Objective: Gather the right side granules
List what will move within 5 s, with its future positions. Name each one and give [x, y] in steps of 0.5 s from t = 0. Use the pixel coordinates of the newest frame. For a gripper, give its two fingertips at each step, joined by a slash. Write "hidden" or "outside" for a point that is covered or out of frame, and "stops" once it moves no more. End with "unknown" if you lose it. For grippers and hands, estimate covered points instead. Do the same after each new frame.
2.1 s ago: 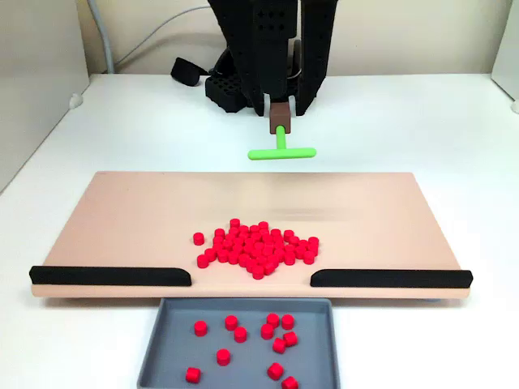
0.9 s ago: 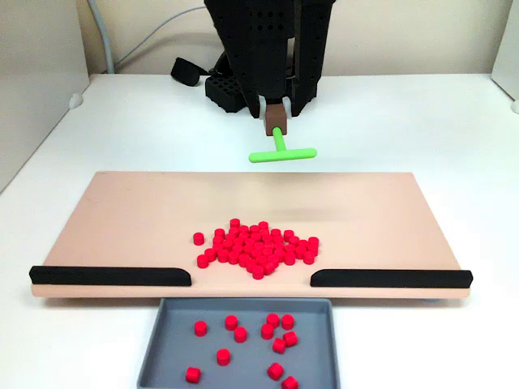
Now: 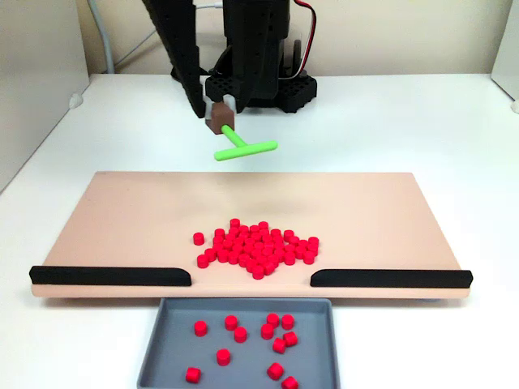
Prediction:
green T-shaped pusher with brown handle: [234, 135] [199, 126] [173, 142] [150, 159] [142, 182] [134, 204] [131, 220] [135, 227] [140, 231] [145, 234] [156, 238]
gripper: [208, 113]/[221, 112] [166, 107]/[178, 105] [129, 124]/[137, 119] [109, 149]/[116, 144] [86, 174]/[95, 168] [87, 201]/[96, 194] [99, 214]/[106, 207] [94, 221]/[102, 214] [102, 226]/[110, 219] [106, 231]/[113, 223] [118, 236]/[125, 228]

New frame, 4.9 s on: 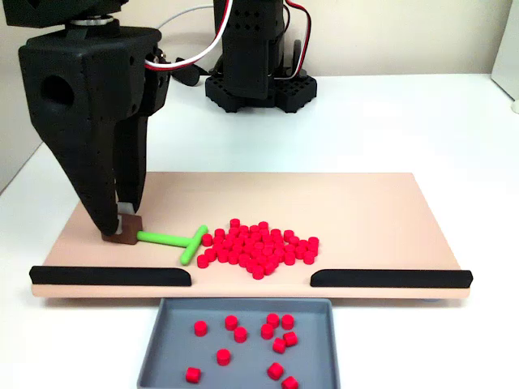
green T-shaped pusher with brown handle: [154, 237] [160, 239] [165, 240] [171, 241] [176, 241] [147, 223] [170, 168] [248, 150] [266, 146] [258, 149] [248, 151]
gripper: [115, 235]/[122, 228] [123, 238]/[130, 230] [133, 240]/[140, 232] [138, 241]/[145, 233] [139, 240]/[146, 232] [109, 220]/[117, 213] [130, 153]/[143, 149] [237, 130]/[251, 130] [254, 124]/[267, 125] [236, 126]/[249, 127] [231, 130]/[244, 130]

